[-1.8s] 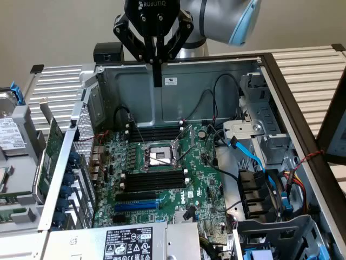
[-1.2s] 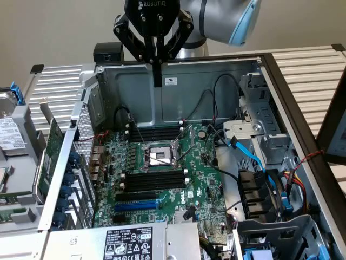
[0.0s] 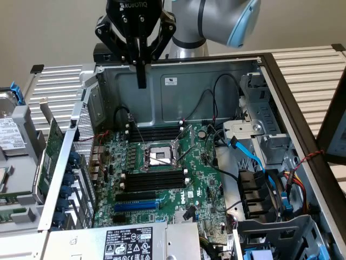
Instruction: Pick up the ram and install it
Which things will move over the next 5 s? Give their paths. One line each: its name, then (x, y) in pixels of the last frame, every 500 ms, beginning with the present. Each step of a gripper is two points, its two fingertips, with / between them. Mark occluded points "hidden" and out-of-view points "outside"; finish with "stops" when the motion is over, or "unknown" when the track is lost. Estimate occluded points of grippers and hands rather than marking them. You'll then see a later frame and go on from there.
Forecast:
black Robotiq gripper: (140, 88)/(144, 88) (128, 89)/(132, 89) (115, 90)/(120, 90) (103, 91)/(107, 91) (90, 92)/(94, 92) (76, 93)/(81, 93) (63, 95)/(68, 94) (51, 96)/(55, 95) (38, 97)/(42, 97) (24, 98)/(29, 98) (11, 100)/(16, 100)

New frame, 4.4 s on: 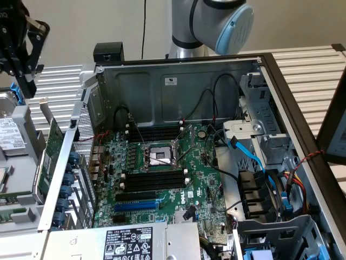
black Robotiq gripper: (27, 98)/(31, 97) (14, 100)/(18, 99) (2, 101)/(5, 101) outside outside outside outside outside outside outside outside

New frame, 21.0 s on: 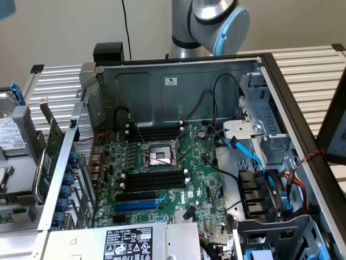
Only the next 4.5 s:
green RAM stick: (10, 215) (10, 215) (10, 215) (10, 215) (10, 215) (10, 215) (9, 213) (7, 206) (5, 200) (3, 193)
black Robotiq gripper: outside (4, 198)/(0, 209) (5, 200)/(1, 211) (7, 203)/(2, 215) (8, 206)/(4, 218) (9, 210)/(6, 217) (7, 210)/(6, 214) outside outside outside

